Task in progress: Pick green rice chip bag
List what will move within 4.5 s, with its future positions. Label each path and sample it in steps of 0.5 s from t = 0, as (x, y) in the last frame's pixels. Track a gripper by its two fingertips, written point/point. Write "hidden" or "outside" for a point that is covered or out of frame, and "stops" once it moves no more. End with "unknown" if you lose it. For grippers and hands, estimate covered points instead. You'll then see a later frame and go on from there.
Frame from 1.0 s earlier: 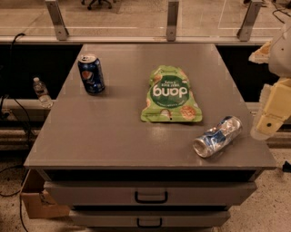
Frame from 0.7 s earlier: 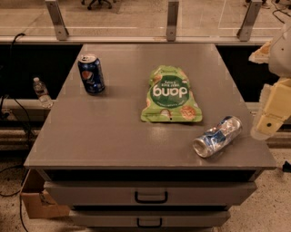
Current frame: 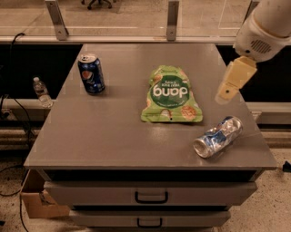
green rice chip bag: (171, 95) (171, 95) (171, 95) (171, 95) (171, 95) (171, 95) (171, 95) (170, 95) (166, 95) (168, 89)
robot gripper with yellow fingers: (221, 100)/(235, 47) (202, 92)/(229, 48) (189, 89)/(223, 52) (182, 85)/(227, 55) (171, 83)/(226, 62) (161, 84)/(221, 72) (153, 86)/(213, 82) (152, 89)/(195, 88) (151, 91)/(185, 90) (158, 87)/(183, 84)

